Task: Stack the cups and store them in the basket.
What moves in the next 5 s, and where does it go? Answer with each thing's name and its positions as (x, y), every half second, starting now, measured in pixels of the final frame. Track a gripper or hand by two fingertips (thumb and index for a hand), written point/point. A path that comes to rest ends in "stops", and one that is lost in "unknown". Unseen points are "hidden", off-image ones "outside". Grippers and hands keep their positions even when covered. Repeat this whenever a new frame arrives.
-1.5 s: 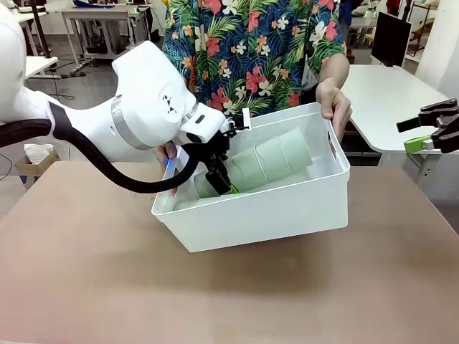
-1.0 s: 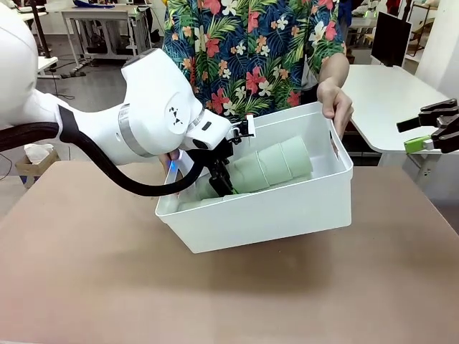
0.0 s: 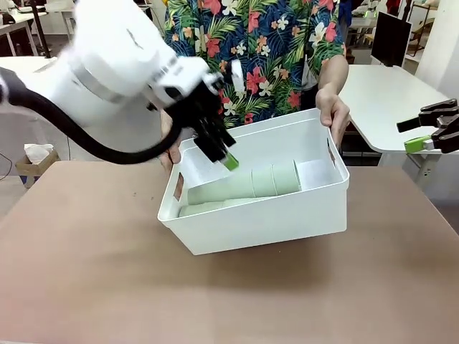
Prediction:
white plastic basket: (255, 183) (255, 181) (256, 179) (255, 171) (256, 168) (256, 166) (255, 159) (251, 145) (253, 132) (270, 119) (297, 103)
stack of pale green cups: (245, 186) (242, 183) (238, 180) (237, 171) (237, 167) (238, 164) (237, 157) (235, 144) (238, 131) (253, 114) hidden
stack of pale green cups: (240, 208) (237, 204) (234, 200) hidden hidden hidden hidden hidden hidden hidden hidden
hand on the left: (176, 161)/(169, 176) (175, 151)/(168, 167) (175, 140)/(166, 158) (174, 123)/(165, 140) (175, 119)/(165, 135) (176, 118)/(165, 134) (178, 113)/(168, 129) (182, 105)/(173, 119) (188, 97)/(182, 112) (205, 89)/(205, 107) (245, 81)/(248, 98)
hand on the right: (326, 124)/(335, 145) (330, 127)/(337, 145) (333, 130)/(340, 145) (335, 129)/(342, 142) (336, 127)/(342, 139) (336, 124)/(343, 137) (332, 118)/(338, 131) (321, 107)/(326, 120) (312, 97)/(317, 106) (313, 80)/(320, 85) (323, 64)/(331, 67)
robot's left gripper: (237, 174)/(236, 151) (182, 116)/(190, 98) (60, 100)/(81, 83) (51, 107)/(73, 89) stops

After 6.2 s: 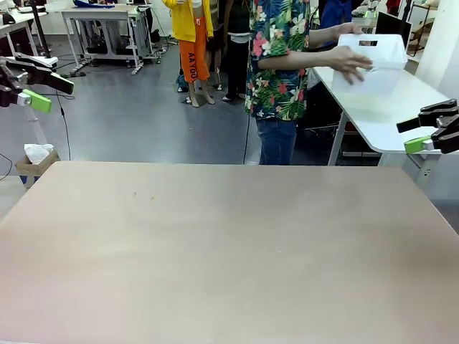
white plastic basket: (368, 64) (382, 65) (394, 70) (399, 82) (401, 87) stops
hand on the left: (372, 62)/(370, 68) (395, 59)/(393, 66) (413, 64)/(410, 70) (419, 78)/(416, 83) (421, 84)/(418, 90) (404, 91)/(400, 97) (360, 103)/(356, 111) (311, 131)/(306, 139) (296, 129)/(292, 137) stops
hand on the right: (354, 33)/(361, 34) (360, 37)/(368, 38) (368, 44)/(375, 44) (372, 56)/(380, 55) (374, 61)/(382, 61) (374, 62)/(382, 62) outside outside outside outside outside

